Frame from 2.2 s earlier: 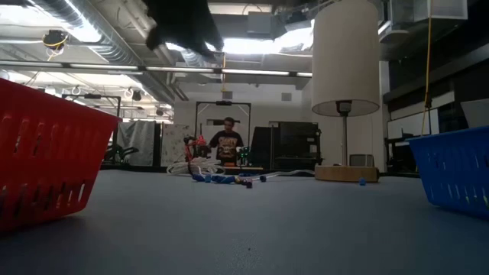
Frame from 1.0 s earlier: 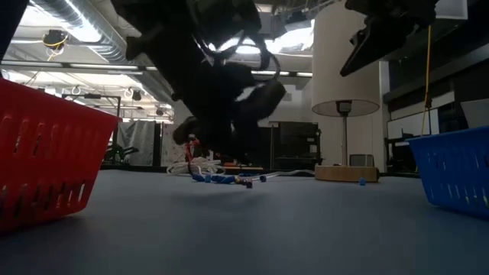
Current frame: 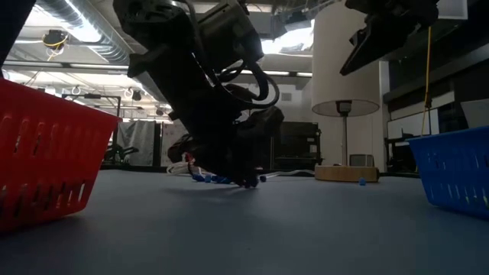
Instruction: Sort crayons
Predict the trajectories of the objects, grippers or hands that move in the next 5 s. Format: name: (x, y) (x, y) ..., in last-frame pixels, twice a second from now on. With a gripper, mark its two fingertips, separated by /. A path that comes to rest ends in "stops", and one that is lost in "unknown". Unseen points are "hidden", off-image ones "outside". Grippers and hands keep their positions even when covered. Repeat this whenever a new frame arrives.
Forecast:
magenta crayon: (249, 184) (255, 178) (181, 100) (86, 58) (24, 67) hidden hidden hidden hidden hidden hidden
purple crayon: hidden (241, 182) (241, 182) (241, 182) (241, 182) (241, 182) (241, 182) (239, 182) (231, 182) (217, 182) (227, 184)
robot's left gripper: (241, 188)/(252, 187) (246, 188)/(247, 188) (245, 99)/(245, 98) outside outside outside outside outside outside outside (157, 80)/(162, 69)
robot's right gripper: (347, 67)/(342, 71) (347, 67)/(342, 71) (342, 65)/(338, 70) (284, 84)/(285, 90) (251, 128)/(258, 131) (235, 157)/(244, 157) (235, 165)/(244, 166) (238, 171)/(247, 171) (234, 183)/(243, 183) (234, 186)/(242, 185) (251, 158)/(257, 159)

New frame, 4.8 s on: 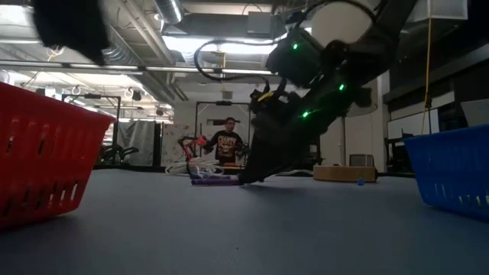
purple crayon: (219, 183) (238, 186) (254, 189) (253, 187) (212, 152) (101, 50) hidden hidden hidden hidden hidden
yellow crayon: (231, 180) (231, 180) hidden hidden hidden (231, 180) (231, 180) (231, 180) (231, 180) (230, 180) (227, 169)
robot's left gripper: (101, 67)/(100, 49) (221, 107)/(229, 100) (236, 189)/(244, 192) (235, 205)/(236, 206) (225, 162)/(225, 162) outside outside outside outside (42, 63)/(29, 39) (134, 72)/(131, 62)
robot's right gripper: (238, 177)/(245, 178) (277, 144)/(281, 145) (307, 111)/(309, 114) (310, 84)/(312, 90) (293, 96)/(296, 101) (255, 117)/(261, 121) (227, 146)/(234, 147) (223, 170)/(230, 170) (223, 182)/(230, 181) (226, 183)/(228, 183) (227, 164)/(228, 164)

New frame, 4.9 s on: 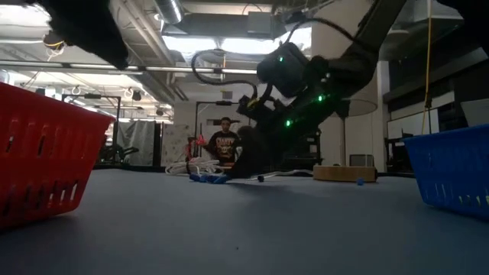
yellow crayon: (228, 175) (220, 144) (212, 126) (207, 100) (205, 86) (205, 83) (205, 83) (58, 36) hidden hidden hidden
robot's left gripper: (124, 69)/(121, 58) (167, 82)/(166, 78) (196, 86)/(197, 82) (195, 89)/(194, 85) (193, 89)/(192, 86) (193, 88)/(193, 87) (193, 88)/(193, 87) (88, 46)/(87, 45) outside outside outside
robot's right gripper: (227, 173)/(229, 173) (223, 138)/(223, 140) (216, 120)/(216, 122) (208, 84)/(207, 87) (206, 80)/(206, 82) (205, 75)/(204, 78) (206, 73)/(203, 81) (224, 53)/(216, 71) (226, 61)/(218, 79) (226, 60)/(218, 78) outside

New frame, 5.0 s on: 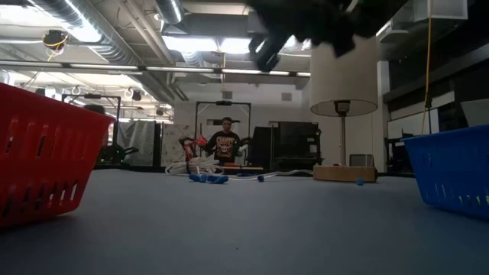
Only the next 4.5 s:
robot's left gripper: outside (165, 20)/(165, 20) outside (152, 39)/(152, 39) (127, 46)/(127, 46) (128, 63)/(128, 63) stops
robot's right gripper: outside outside outside (382, 12)/(382, 13) (393, 37)/(393, 37) (400, 36)/(399, 36) (397, 61)/(397, 61) (386, 79)/(386, 79) stops

